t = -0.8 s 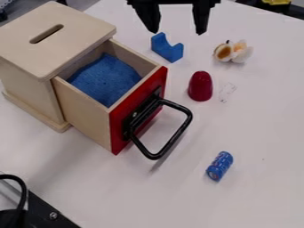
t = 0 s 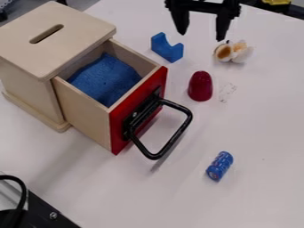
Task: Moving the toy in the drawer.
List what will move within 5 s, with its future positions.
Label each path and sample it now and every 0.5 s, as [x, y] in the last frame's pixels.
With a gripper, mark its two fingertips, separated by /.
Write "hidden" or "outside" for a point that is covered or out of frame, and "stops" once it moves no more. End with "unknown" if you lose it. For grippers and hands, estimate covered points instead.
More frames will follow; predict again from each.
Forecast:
white and brown plush toy: [233, 51] [233, 51] [233, 51] [234, 51] [236, 50] [235, 47] [229, 30] [197, 20] [145, 26] [122, 54] [121, 78]
black robot gripper: [182, 34]/[220, 41] [200, 43]/[232, 49] [213, 49]/[241, 56] [220, 54]/[242, 60] [223, 56]/[238, 60] [223, 55]/[235, 57] [215, 40]/[228, 42] [179, 31]/[192, 34] [126, 38]/[141, 41] [101, 67]/[117, 70] [100, 88]/[117, 89]

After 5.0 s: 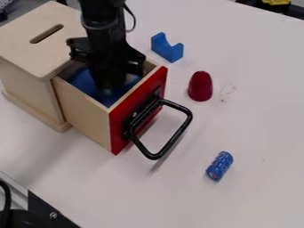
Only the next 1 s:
white and brown plush toy: [121, 78] [124, 80] [127, 83]
black robot gripper: [100, 88]/[117, 89] [99, 77]/[125, 82] [98, 67]/[133, 75]

